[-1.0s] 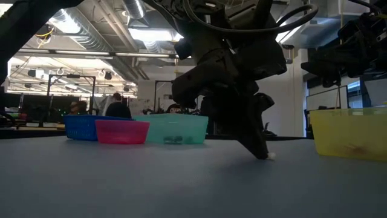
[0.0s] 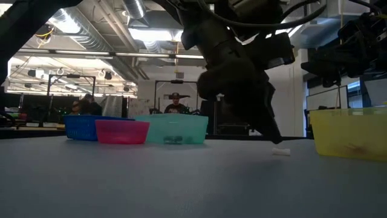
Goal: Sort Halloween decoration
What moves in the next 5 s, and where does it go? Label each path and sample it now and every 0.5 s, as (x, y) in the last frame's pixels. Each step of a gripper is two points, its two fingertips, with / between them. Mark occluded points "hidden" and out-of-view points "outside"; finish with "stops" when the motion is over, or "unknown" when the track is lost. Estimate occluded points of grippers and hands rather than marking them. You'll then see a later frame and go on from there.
small white toy bone: (281, 152) (281, 152) (281, 152) (281, 152) (279, 150) (273, 140) (251, 105) hidden hidden hidden hidden
robot's left gripper: (279, 139)/(279, 139) (285, 132)/(285, 133) (282, 154)/(281, 156) (276, 157)/(276, 158) (277, 157)/(277, 157) (276, 140)/(276, 140) (256, 106)/(256, 106) (174, 93)/(174, 93) (134, 108)/(134, 108) (131, 112)/(128, 112) (134, 88)/(133, 88)

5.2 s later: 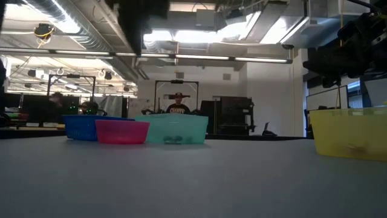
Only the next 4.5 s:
robot's left gripper: (139, 59)/(139, 59) (131, 13)/(131, 13) (113, 19)/(113, 19) (101, 37)/(101, 37) (102, 53)/(102, 53) stops

